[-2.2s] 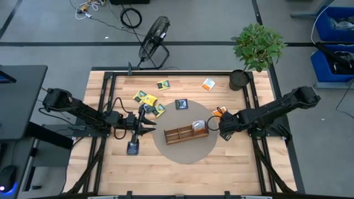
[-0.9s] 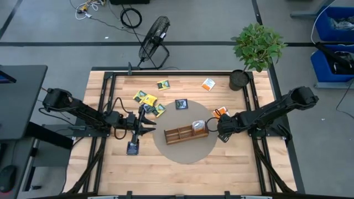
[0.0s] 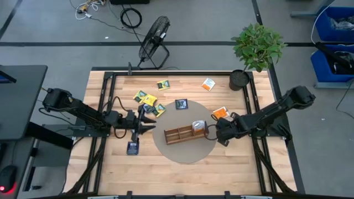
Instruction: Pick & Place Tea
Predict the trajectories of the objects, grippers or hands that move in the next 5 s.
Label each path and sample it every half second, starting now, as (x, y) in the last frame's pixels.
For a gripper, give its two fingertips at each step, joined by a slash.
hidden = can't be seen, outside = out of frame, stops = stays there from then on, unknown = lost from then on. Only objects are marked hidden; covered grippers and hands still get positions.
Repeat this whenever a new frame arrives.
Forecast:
orange and white tea bag: hidden (213, 121) (199, 118) (185, 115) (184, 115) (181, 114) (180, 116) (178, 118) (176, 121) (176, 129) (176, 129)
robot's left gripper: (157, 121)/(156, 125) (160, 114)/(160, 117) (167, 113)/(167, 117) (171, 114)/(172, 118) (173, 110)/(174, 116) (174, 110)/(175, 117) (175, 111)/(176, 116) (176, 114)/(176, 114) (175, 120)/(175, 120) (175, 127)/(174, 127) (175, 128)/(175, 128)
robot's right gripper: (223, 129)/(223, 129) (210, 127)/(210, 127) (195, 121)/(195, 121) (183, 121)/(183, 121) (182, 122)/(182, 122) (180, 121)/(180, 121) (177, 122)/(177, 122) (177, 124)/(177, 123) (185, 126)/(185, 121) (184, 128)/(183, 121) (180, 130)/(179, 123)

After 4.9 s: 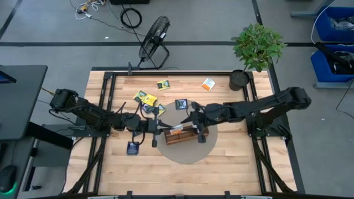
orange and white tea bag: (176, 129) (176, 129) (177, 129) (183, 128) (194, 127) (200, 127) stops
robot's left gripper: (174, 128)/(174, 128) (175, 128)/(175, 128) (175, 127)/(174, 128) (169, 124)/(169, 129) (157, 123)/(157, 128) (152, 120)/(152, 125) (152, 117)/(152, 122) stops
robot's right gripper: (182, 130)/(181, 123) (179, 129)/(178, 123) (179, 124)/(179, 124) (183, 125)/(183, 125) (198, 127)/(198, 127) (205, 127)/(205, 127) (205, 127)/(205, 127) (202, 128)/(202, 128) (202, 126)/(202, 126) (203, 124)/(204, 122) (202, 123)/(202, 119)

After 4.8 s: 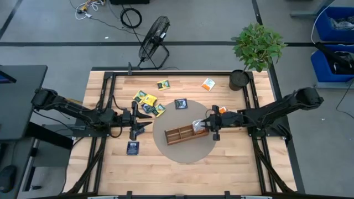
orange tea bag: (221, 113) hidden hidden hidden (220, 114) (216, 112) (212, 109) (207, 107) (197, 113) (187, 118) (179, 122)
robot's left gripper: (152, 117)/(152, 122) (152, 117)/(152, 122) (153, 118)/(152, 123) (153, 118)/(153, 123) (153, 119)/(153, 124) (153, 119)/(153, 124) (153, 119)/(153, 123) (152, 112)/(153, 116) (158, 112)/(158, 116) (167, 112)/(168, 120) (175, 114)/(176, 121)
robot's right gripper: (201, 126)/(201, 122) (209, 120)/(209, 116) (223, 115)/(226, 112) (224, 114)/(230, 111) (224, 114)/(230, 111) (225, 113)/(226, 113) (224, 110)/(224, 110) (212, 106)/(212, 106) (193, 111)/(193, 111) (184, 117)/(184, 117) (182, 117)/(182, 117)

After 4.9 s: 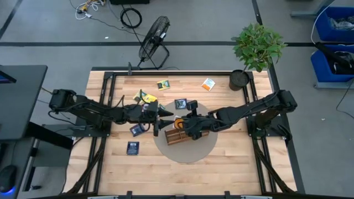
orange tea bag: (179, 123) (178, 121) (176, 120) (176, 123) (176, 120) (176, 120) (176, 120) (183, 123) (194, 126) (197, 127) (198, 127)
robot's left gripper: (174, 114)/(174, 122) (176, 117)/(176, 119) (175, 117)/(175, 117) (175, 121)/(175, 121) (175, 119)/(175, 119) (175, 120)/(175, 120) (175, 119)/(175, 119) (172, 117)/(173, 119) (158, 116)/(158, 118) (152, 115)/(153, 117) (152, 115)/(153, 117)
robot's right gripper: (182, 117)/(182, 117) (181, 118)/(181, 118) (185, 123)/(184, 120) (183, 124)/(183, 115) (181, 123)/(180, 115) (180, 122)/(180, 115) (180, 119)/(180, 117) (186, 119)/(186, 118) (197, 123)/(197, 123) (202, 126)/(202, 126) (202, 126)/(202, 126)

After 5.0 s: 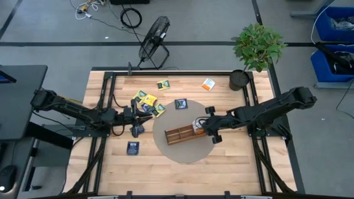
robot's right gripper: (202, 126)/(202, 126) (200, 127)/(200, 127) (201, 128)/(201, 127) (201, 126)/(201, 122) (200, 108)/(200, 105) (197, 103)/(198, 101) (203, 88)/(206, 86) (206, 86)/(211, 83) (209, 88)/(214, 86) (210, 84)/(215, 83) (205, 84)/(209, 82)

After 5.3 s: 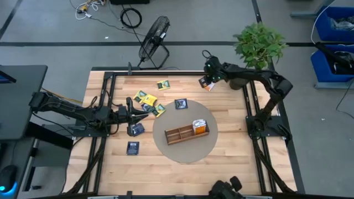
orange and white tea bag: (208, 84) (208, 84) (208, 84) (209, 85) (209, 85) (210, 87) (215, 96) (220, 105) (217, 109) stops
robot's right gripper: (205, 81)/(209, 78) (205, 80)/(209, 78) (207, 81)/(211, 79) (209, 84)/(213, 82) (208, 87)/(209, 86) (210, 91)/(210, 91) (215, 100)/(215, 100) (219, 108)/(219, 108) (218, 113)/(218, 113) (215, 106)/(216, 104) (217, 109)/(221, 103)

